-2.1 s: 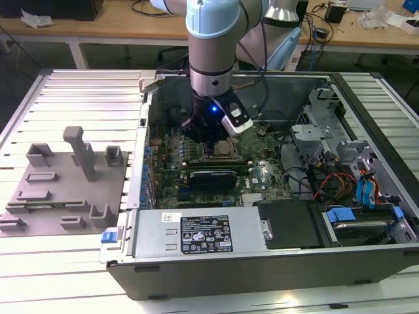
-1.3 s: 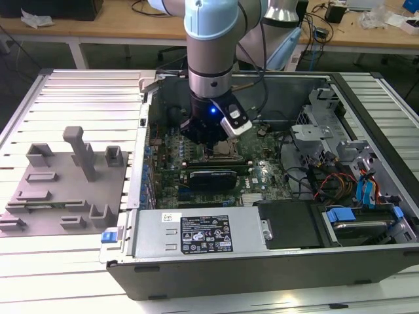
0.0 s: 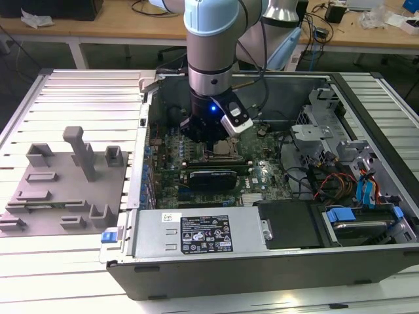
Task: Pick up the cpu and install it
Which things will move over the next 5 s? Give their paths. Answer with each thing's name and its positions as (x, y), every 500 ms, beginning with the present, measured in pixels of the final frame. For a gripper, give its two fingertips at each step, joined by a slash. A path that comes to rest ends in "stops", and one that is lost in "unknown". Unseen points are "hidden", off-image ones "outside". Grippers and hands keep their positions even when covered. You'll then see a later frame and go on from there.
gripper: (210, 151)/(209, 151) (210, 148)/(210, 148) (215, 148)/(215, 148) (221, 146)/(220, 146) (221, 143)/(221, 143) (222, 138)/(222, 138) (222, 138)/(222, 138) (222, 138)/(222, 138) (222, 138)/(222, 138) (219, 135)/(218, 135) (210, 133)/(210, 133)

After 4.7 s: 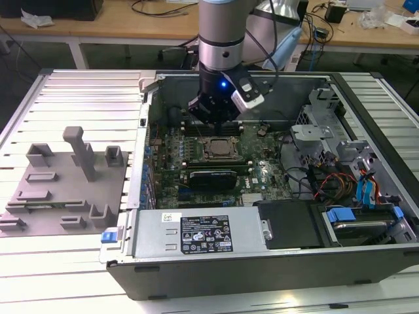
gripper: (216, 134)/(215, 134) (205, 132)/(204, 132) (196, 133)/(196, 133) (189, 133)/(189, 133) (189, 133)/(189, 133) (189, 131)/(189, 131) (189, 128)/(188, 128) (187, 124)/(186, 124) (187, 122)/(186, 122) (191, 122)/(191, 122) (198, 124)/(198, 124)

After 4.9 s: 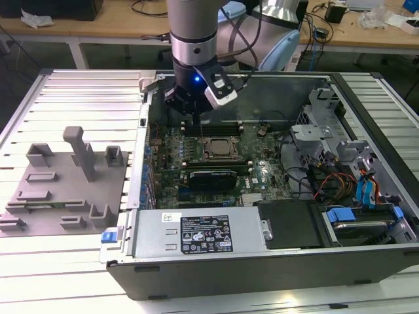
silver socket locking lever: (201, 130) (207, 130) (217, 131) stops
gripper: (197, 123)/(197, 123) (203, 125)/(202, 125) (207, 126)/(207, 126) (208, 126)/(208, 126) (208, 129)/(208, 129) (212, 130)/(212, 130) (217, 131)/(217, 131) stops

